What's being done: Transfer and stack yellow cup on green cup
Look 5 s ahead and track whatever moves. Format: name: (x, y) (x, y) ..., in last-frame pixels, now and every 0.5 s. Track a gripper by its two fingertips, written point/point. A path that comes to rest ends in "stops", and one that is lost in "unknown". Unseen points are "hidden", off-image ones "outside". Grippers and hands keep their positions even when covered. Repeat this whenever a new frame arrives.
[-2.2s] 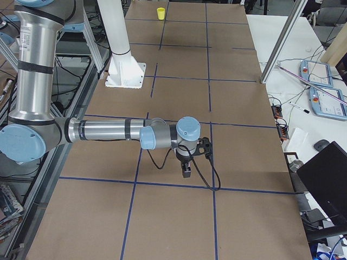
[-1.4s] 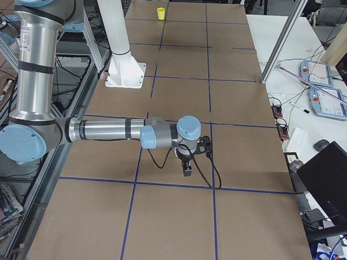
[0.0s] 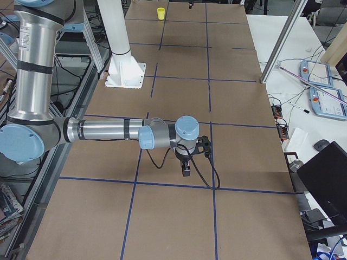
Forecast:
yellow cup: (161, 14) (161, 14) (161, 14) (161, 14) (161, 14) hidden hidden hidden (161, 14) (167, 14) (175, 14)
left gripper: (186, 175)/(185, 170) (186, 175)/(185, 170) (185, 175)/(184, 170) (183, 176)/(183, 171) (181, 177)/(181, 172) (180, 177)/(180, 171) (179, 176)/(179, 170) (179, 175)/(179, 170) (179, 175)/(179, 169) (179, 173)/(179, 168) (179, 172)/(179, 166)
right gripper: (190, 9)/(191, 6) (189, 17)/(190, 14) (182, 18)/(185, 16) (173, 15)/(178, 14) (164, 12)/(171, 12) (160, 13)/(167, 13) (158, 14)/(166, 14) (157, 14)/(165, 14) (158, 14)/(165, 14) (164, 14)/(171, 15) (172, 14)/(179, 16)

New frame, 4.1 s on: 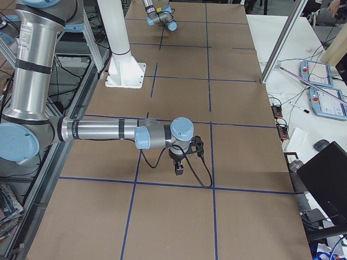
yellow cup: (161, 14) (169, 14) (177, 15) (186, 15) (198, 21) (203, 28) (198, 40) (195, 47) hidden hidden (191, 60)
left gripper: (179, 174)/(179, 169) (179, 173)/(179, 167) (179, 171)/(179, 166) (179, 170)/(179, 164) (183, 166)/(183, 160) (190, 157)/(189, 152) (196, 137)/(195, 131) (198, 115)/(197, 110) (195, 93)/(195, 87) (193, 77)/(193, 71) (190, 72)/(190, 66)
right gripper: (158, 14)/(165, 14) (166, 14)/(173, 15) (175, 14)/(181, 16) (183, 14)/(189, 17) (196, 19)/(200, 24) (203, 25)/(203, 33) (199, 37)/(196, 46) (197, 46)/(191, 55) (196, 52)/(189, 60) (196, 56)/(187, 63) (195, 57)/(186, 64)

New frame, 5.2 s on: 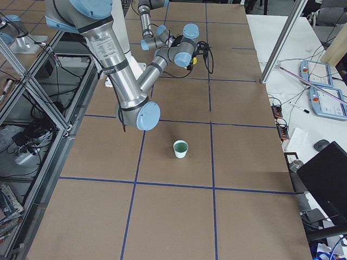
yellow cup: (191, 60) (188, 60) (185, 61) hidden hidden (183, 61) (183, 62) (186, 70) (193, 88) (200, 105) (202, 120)
left gripper: (189, 70)/(189, 64) (186, 71)/(186, 65) (184, 71)/(184, 66) (183, 71)/(183, 66) (182, 70)/(182, 66) (182, 69)/(182, 66) (182, 70)/(183, 67) (185, 78)/(186, 75) (191, 94)/(194, 90) (197, 109)/(201, 106) (198, 123)/(203, 119)
right gripper: (195, 57)/(186, 64) (191, 57)/(182, 64) (188, 58)/(179, 65) (187, 58)/(178, 65) (187, 59)/(177, 67) (187, 61)/(177, 68) stops

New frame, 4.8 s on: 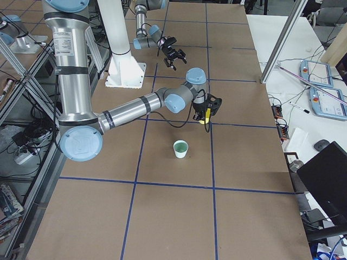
yellow cup: (204, 116) (196, 126) (188, 135) (181, 143) (180, 146) (180, 148) (180, 148) (180, 148) (180, 148) hidden hidden
left gripper: (201, 120)/(206, 116) (192, 129)/(197, 125) (183, 138)/(188, 134) (175, 146)/(182, 142) (173, 148)/(181, 142) (171, 148)/(180, 141) (172, 143)/(180, 137) (173, 143)/(179, 138) (174, 152)/(179, 145) (176, 165)/(178, 157) (177, 179)/(178, 170)
right gripper: (186, 63)/(176, 70) (186, 63)/(176, 70) (186, 63)/(176, 70) (186, 63)/(176, 70) (188, 63)/(178, 70) (196, 59)/(187, 68) (207, 52)/(200, 61) (216, 42)/(211, 50) (220, 30)/(216, 36) (216, 16)/(214, 20) (210, 2)/(209, 5)

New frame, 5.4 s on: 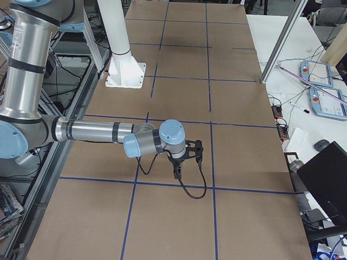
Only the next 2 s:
left gripper: (178, 179)/(178, 170) (174, 180)/(175, 171) (171, 180)/(172, 172) stops

